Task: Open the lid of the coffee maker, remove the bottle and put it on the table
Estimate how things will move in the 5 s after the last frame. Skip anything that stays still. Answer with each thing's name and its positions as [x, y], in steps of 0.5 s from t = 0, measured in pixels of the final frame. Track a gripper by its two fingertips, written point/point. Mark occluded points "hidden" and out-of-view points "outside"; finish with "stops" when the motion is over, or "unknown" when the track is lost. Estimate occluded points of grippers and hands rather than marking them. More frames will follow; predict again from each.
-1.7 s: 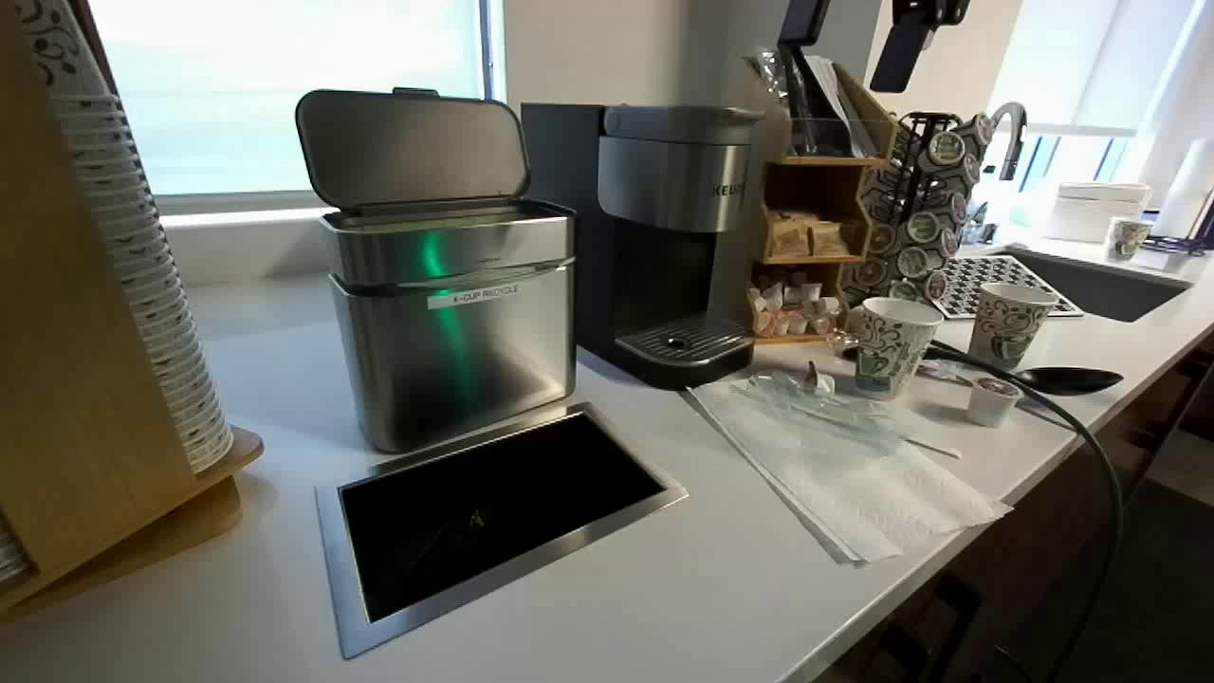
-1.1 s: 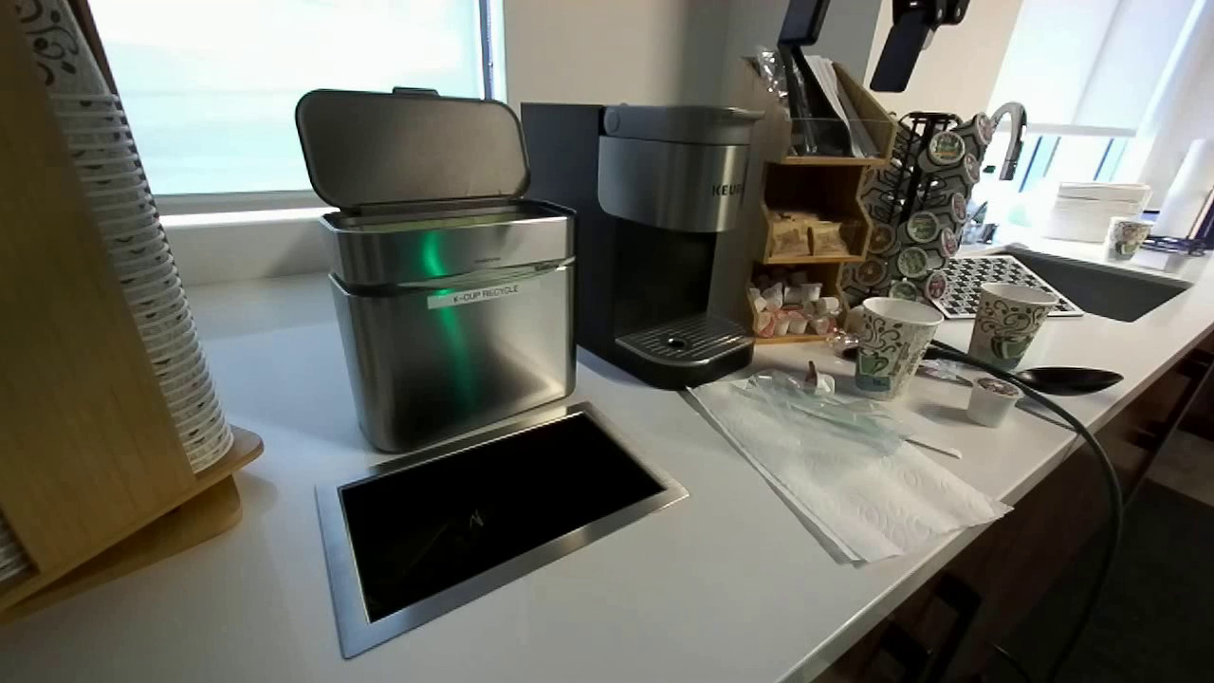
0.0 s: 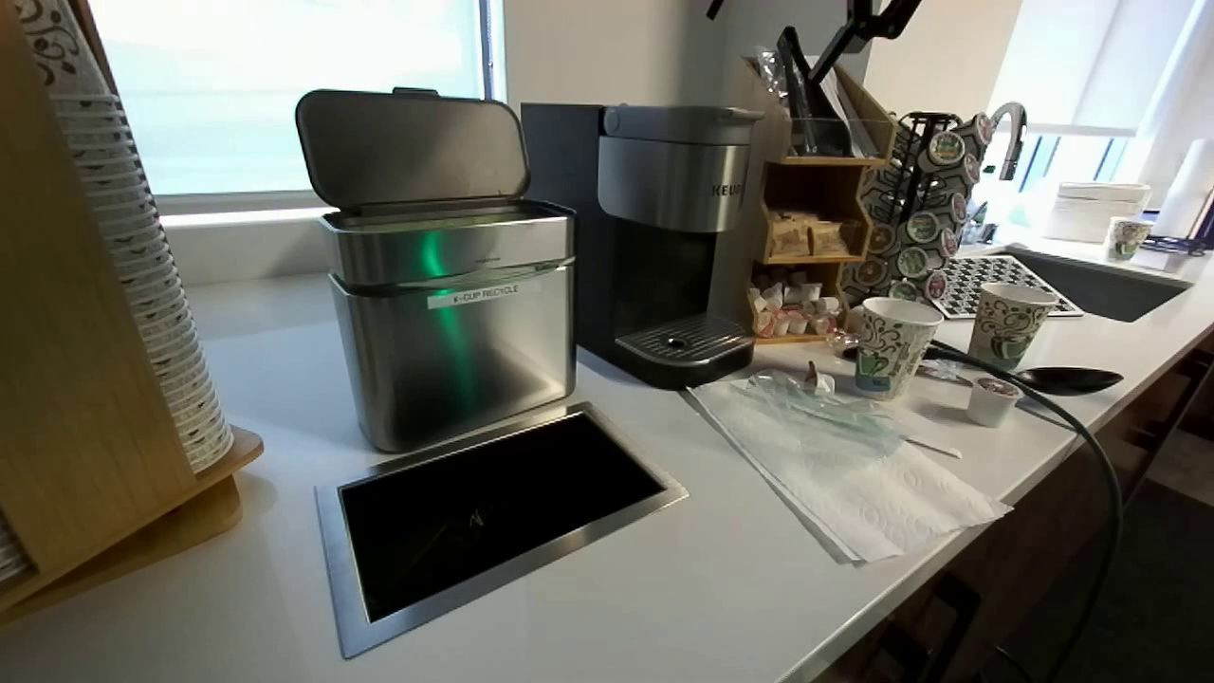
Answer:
gripper: [812, 79]/[717, 22] [841, 86]/[749, 27] [818, 63]/outside [813, 64]/outside [812, 54]/outside [799, 102]/[770, 9] [801, 127]/[773, 41] [800, 139]/[772, 56] [797, 150]/[771, 73] [759, 141]/[735, 65] [742, 131]/[719, 54]

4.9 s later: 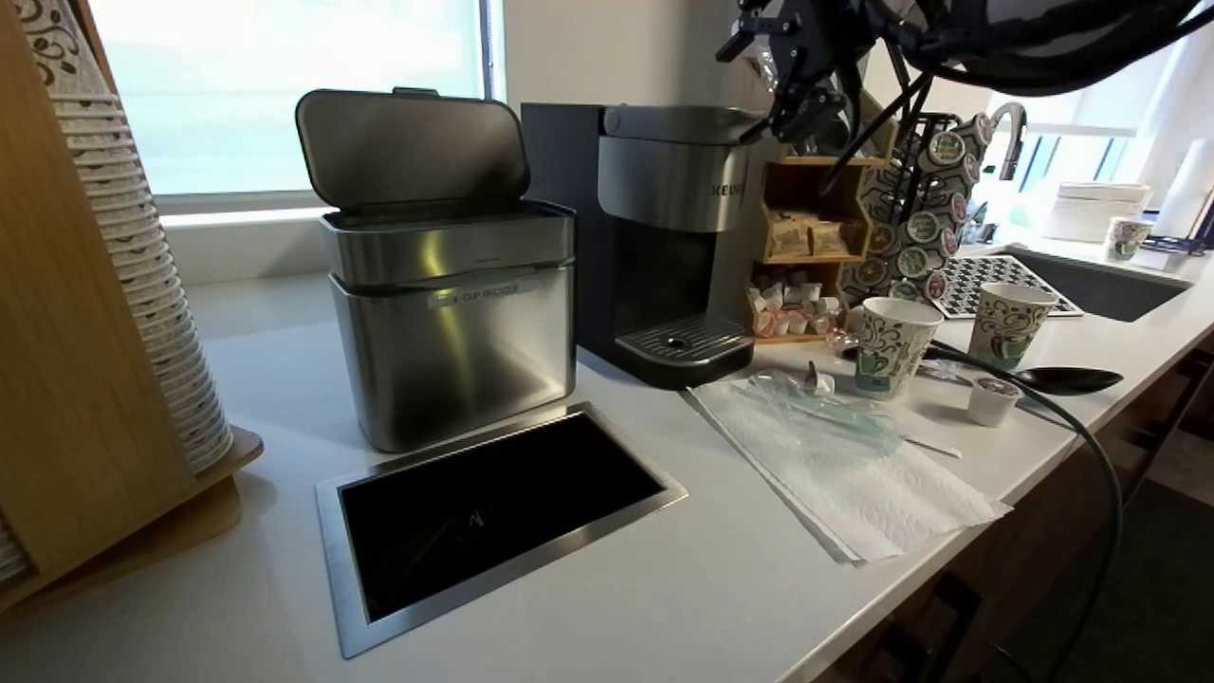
coffee maker lid with silver handle: [679, 123] [679, 104] [676, 86] [653, 73] stops
gripper: [744, 140]/[721, 64] [741, 128]/[716, 50] [737, 9]/outside outside [837, 24]/outside [984, 1]/outside [995, 6]/outside [905, 54]/outside [881, 58]/[818, 16] [834, 100]/[776, 71] [773, 117]/[722, 111]

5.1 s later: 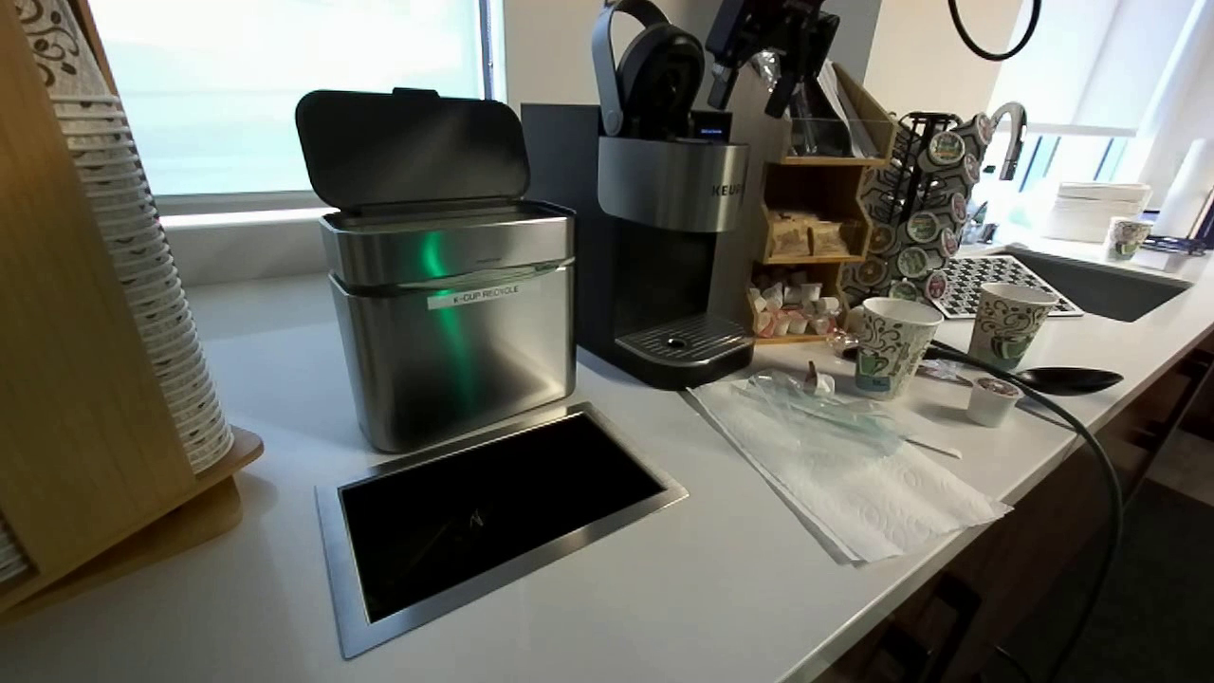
white coffee pod: hidden hidden hidden hidden hidden hidden hidden [695, 101] [754, 46] [857, 5] [850, 55]
gripper: [773, 115]/[721, 109] [757, 116]/[706, 108] [738, 135]/[687, 130] [733, 137]/[681, 132] [724, 143]/[677, 140] [709, 140]/[674, 141] [707, 136]/[677, 136] [708, 79]/[676, 76] [718, 3]/outside outside [847, 31]/[827, 7]

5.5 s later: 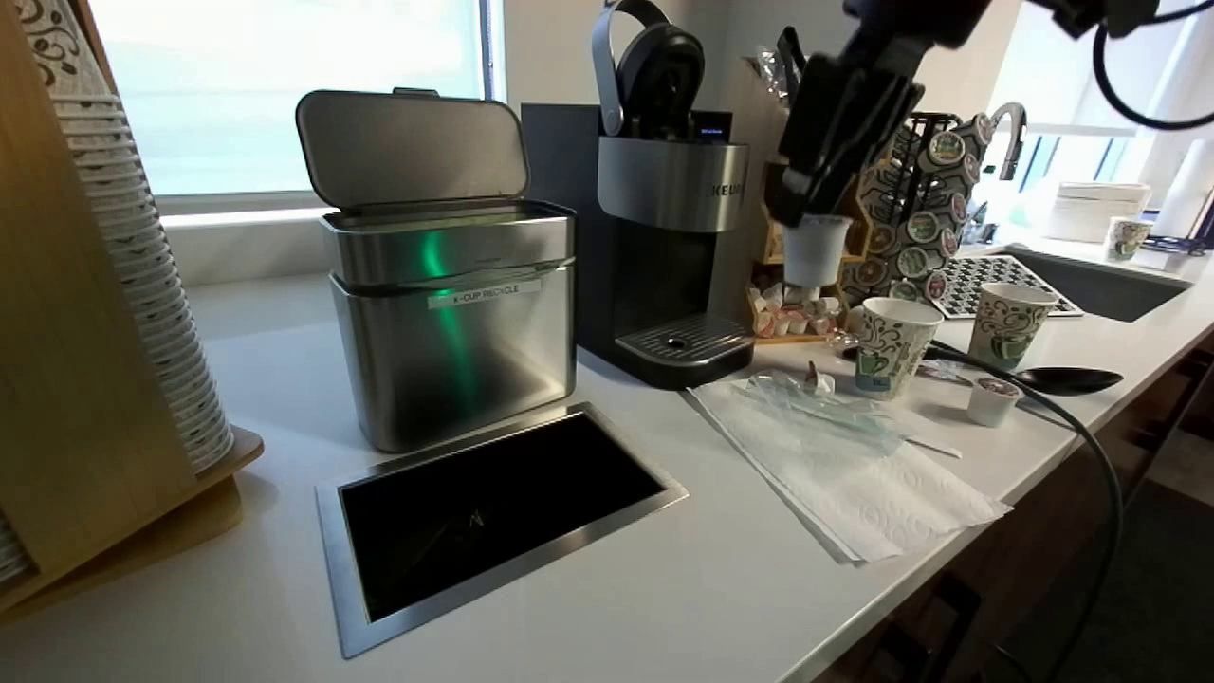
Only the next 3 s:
white coffee pod: [814, 250] [806, 347] [782, 387] [756, 400] [721, 417] [713, 422] [706, 427]
gripper: [815, 214]/[786, 221] [802, 328]/[770, 339] [785, 352]/[753, 364] [761, 367]/[728, 380] [727, 387]/[694, 401] [721, 385]/[669, 407] [735, 335]/[666, 351]

